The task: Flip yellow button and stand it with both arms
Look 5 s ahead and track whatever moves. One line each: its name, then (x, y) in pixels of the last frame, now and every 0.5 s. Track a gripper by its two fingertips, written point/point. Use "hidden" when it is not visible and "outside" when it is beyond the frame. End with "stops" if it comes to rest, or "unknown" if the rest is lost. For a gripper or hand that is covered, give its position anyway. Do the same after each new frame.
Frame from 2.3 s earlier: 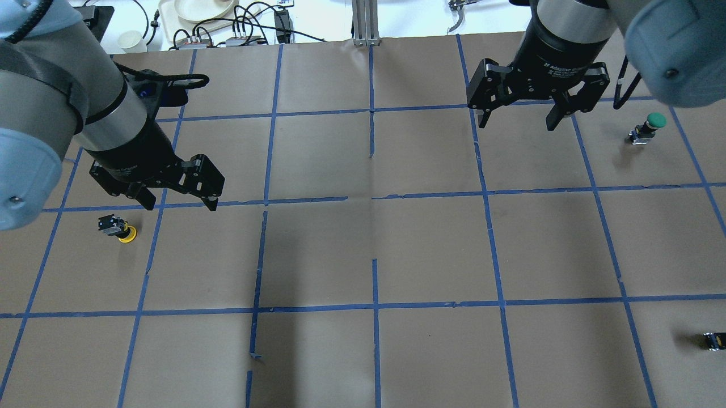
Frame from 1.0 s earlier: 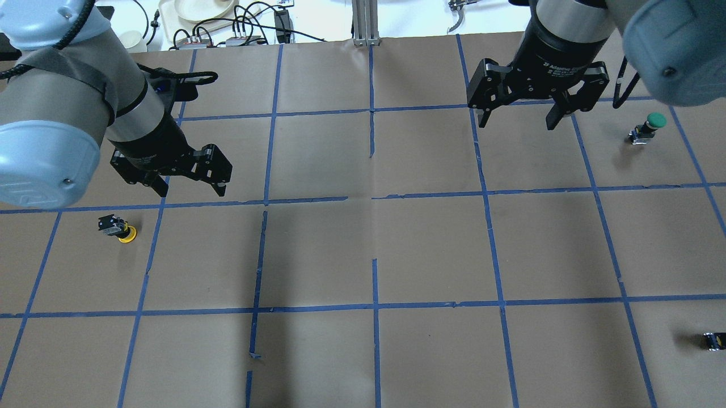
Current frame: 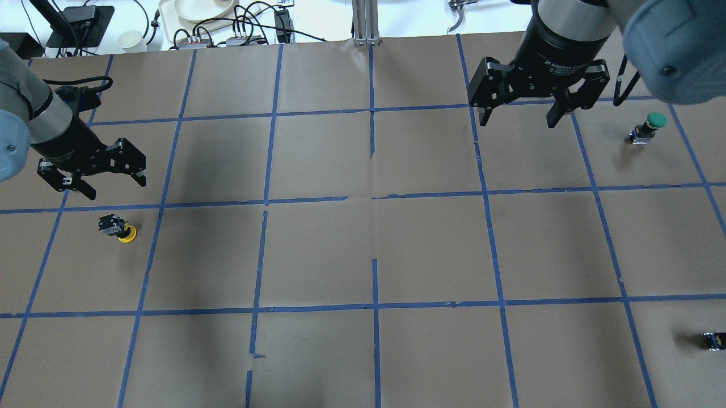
yellow push button: (117, 229) (117, 229) (117, 229) (117, 229) (117, 229) (117, 229) (117, 229) (117, 229) (115, 226) (146, 198) (207, 154)
robot's left gripper: (95, 195)/(142, 183) (79, 208)/(123, 198) (83, 221)/(125, 212) (86, 224)/(122, 216) (91, 225)/(121, 218) (92, 226)/(121, 220) (94, 228)/(123, 222) (101, 228)/(119, 224) (99, 226)/(117, 222) (115, 199)/(133, 192) (184, 159)/(195, 139)

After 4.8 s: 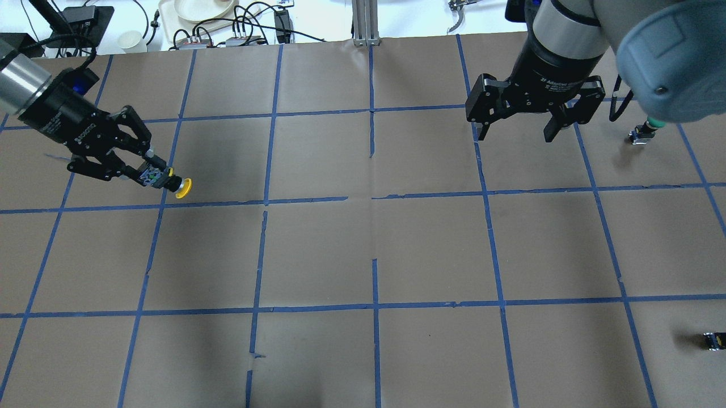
yellow push button: (166, 181) (252, 125) (321, 108) (367, 105) (383, 106) (390, 105) (403, 104) (407, 103) (417, 100) (432, 97) (485, 125)
robot's left gripper: (149, 181)/(164, 167) (238, 133)/(245, 109) (316, 122)/(316, 96) (362, 118)/(359, 91) (374, 126)/(371, 99) (382, 119)/(379, 91) (396, 123)/(392, 94) (395, 121)/(391, 92) (396, 119)/(392, 88) (384, 134)/(376, 65) (314, 169)/(331, 111)
robot's right gripper: (483, 136)/(546, 138) (483, 134)/(545, 136) (479, 110)/(534, 129) (470, 76)/(509, 122) (446, 42)/(473, 103) (423, 66)/(441, 120) (404, 72)/(421, 124) (402, 90)/(410, 113) (406, 94)/(414, 115) (419, 88)/(427, 109) (479, 114)/(492, 125)

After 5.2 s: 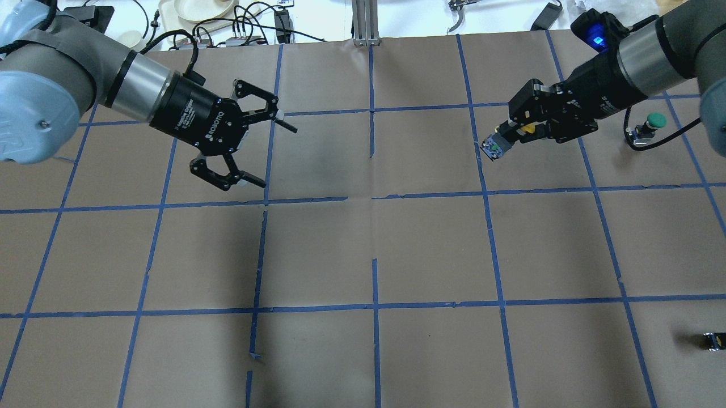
yellow push button: (507, 138) (586, 181) (674, 208) (688, 222) (698, 235) (692, 240) stops
robot's left gripper: (270, 182)/(297, 133) (164, 183)/(215, 163) (147, 188)/(206, 180) (139, 195)/(199, 191) (133, 192)/(193, 187) (132, 190)/(191, 187) (132, 190)/(192, 187) (128, 191)/(189, 188) (136, 187)/(196, 184) (144, 186)/(204, 185) (145, 180)/(204, 179)
robot's right gripper: (501, 131)/(517, 139) (585, 181)/(601, 177) (683, 210)/(694, 199) (708, 232)/(717, 220) (708, 237)/(717, 225) (721, 229)/outside (716, 190)/outside (641, 142)/(686, 125) (538, 133)/(598, 122) (492, 130)/(554, 129) (473, 131)/(535, 129)

